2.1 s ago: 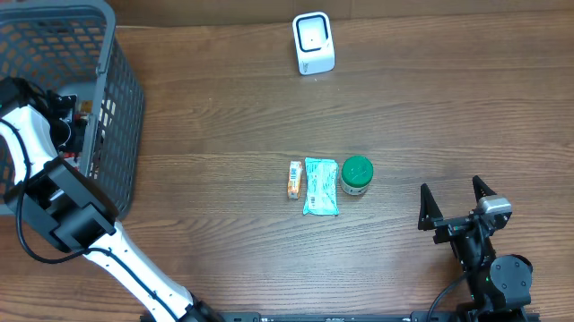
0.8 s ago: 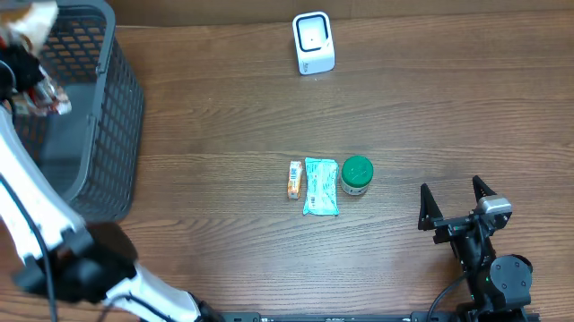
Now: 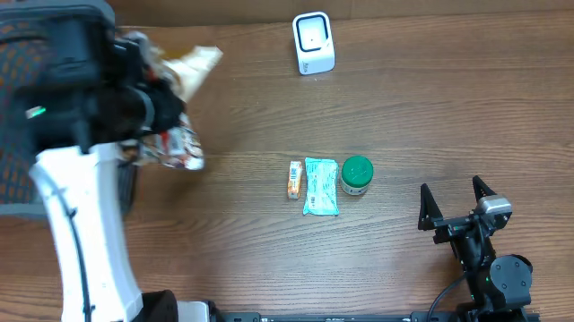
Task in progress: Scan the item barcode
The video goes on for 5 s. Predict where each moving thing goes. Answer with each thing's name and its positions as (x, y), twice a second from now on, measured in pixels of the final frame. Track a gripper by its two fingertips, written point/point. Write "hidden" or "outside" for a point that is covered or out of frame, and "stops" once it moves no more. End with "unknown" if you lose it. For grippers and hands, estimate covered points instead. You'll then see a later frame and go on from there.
beige snack pouch with red label: (169, 106) (225, 153) (245, 176) (240, 181) stops
robot's left gripper: (175, 111)/(178, 110) (249, 168)/(251, 168) (246, 177)/(253, 176) (242, 186)/(259, 183) (240, 185)/(251, 183) (237, 191)/(246, 190) (239, 190)/(241, 190) (233, 191)/(246, 190) (201, 132)/(228, 126) (176, 138)/(220, 124) (176, 138)/(220, 124)

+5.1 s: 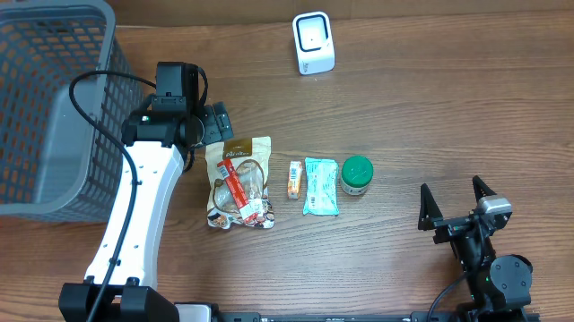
robot's right gripper: (425, 186)/(473, 178) (424, 186)/(472, 178) (419, 190)/(463, 183) (454, 186)/(508, 180) (444, 125)/(501, 123) (399, 121)/(441, 136) (352, 148)/(397, 164) (338, 156)/(379, 172) (340, 165)/(377, 181) (346, 168)/(372, 175) (343, 165)/(372, 159)

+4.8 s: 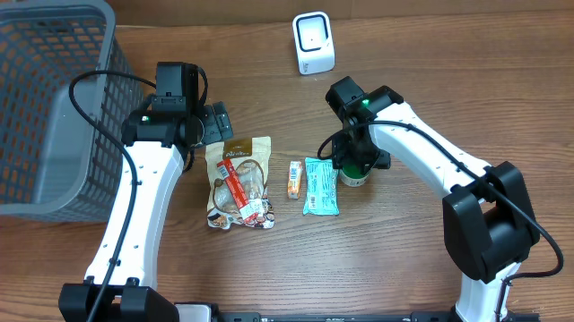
robot's right gripper: (342, 165)/(372, 163) (345, 166)/(385, 154) (346, 159)/(386, 157) (348, 160)/(377, 159) (345, 159)/(377, 154) (342, 155)/(385, 155) (338, 159)/(377, 160) (341, 165)/(377, 165) (349, 163)/(383, 162) (347, 165)/(380, 164) (347, 165)/(379, 164)

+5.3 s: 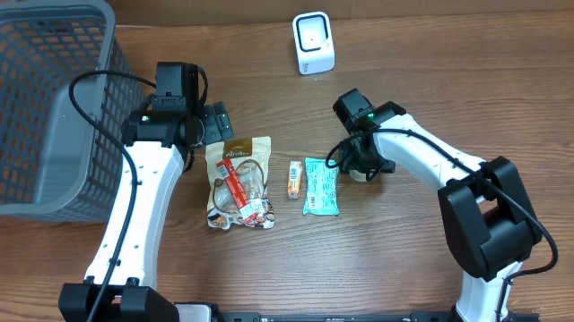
jar with green lid: (361, 162) hidden hidden hidden (309, 9) (312, 12) (314, 19) hidden hidden hidden (470, 148)
robot's right gripper: (350, 168)/(378, 167) (351, 157)/(378, 155) (327, 84)/(356, 84) (308, 31)/(337, 27) (293, 10)/(320, 6) (302, 14)/(326, 12) (309, 21)/(333, 21) (312, 16)/(335, 17) (349, 7)/(379, 11) (454, 104)/(485, 115) (459, 145)/(484, 158)

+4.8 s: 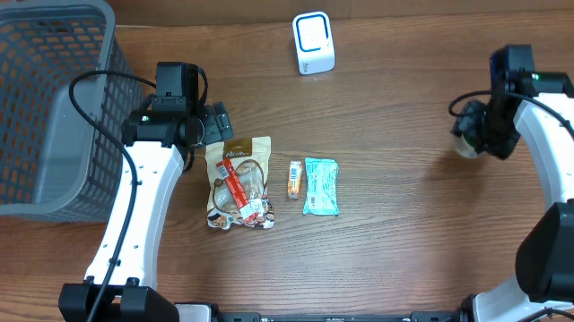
jar with green lid: (472, 140) (467, 160) stops
small orange and white packet: (294, 180) (294, 180) (294, 180) (294, 180) (294, 180) (294, 180) hidden hidden hidden hidden (277, 181)
robot's right gripper: (458, 134)/(485, 148) (454, 155)/(479, 168) (450, 156)/(482, 173) (453, 159)/(490, 178) (437, 113)/(473, 130) (340, 159)/(370, 161) (278, 183)/(303, 176) (281, 183)/(306, 177) (267, 189)/(293, 183) (263, 190)/(288, 184) (273, 177)/(294, 172)

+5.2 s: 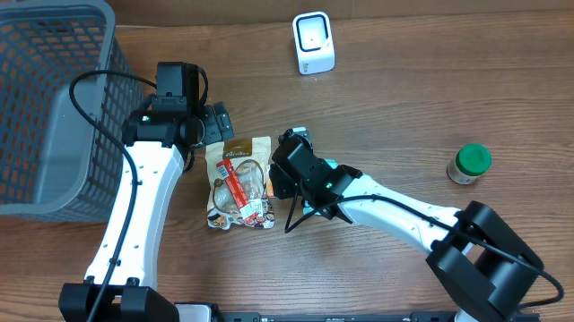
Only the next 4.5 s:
small orange and white packet: (277, 181) (277, 181) (277, 181) (278, 181) (278, 181) (288, 134) (299, 84) (310, 35) (316, 21) (321, 11)
robot's right gripper: (272, 175)/(293, 171) (277, 178)/(291, 175) (281, 180)/(294, 178) (285, 183)/(294, 182) (287, 183)/(287, 183) (298, 164)/(298, 164) (333, 121)/(333, 121) (328, 32)/(328, 32) (319, 14)/(319, 14) (330, 15)/(330, 15)

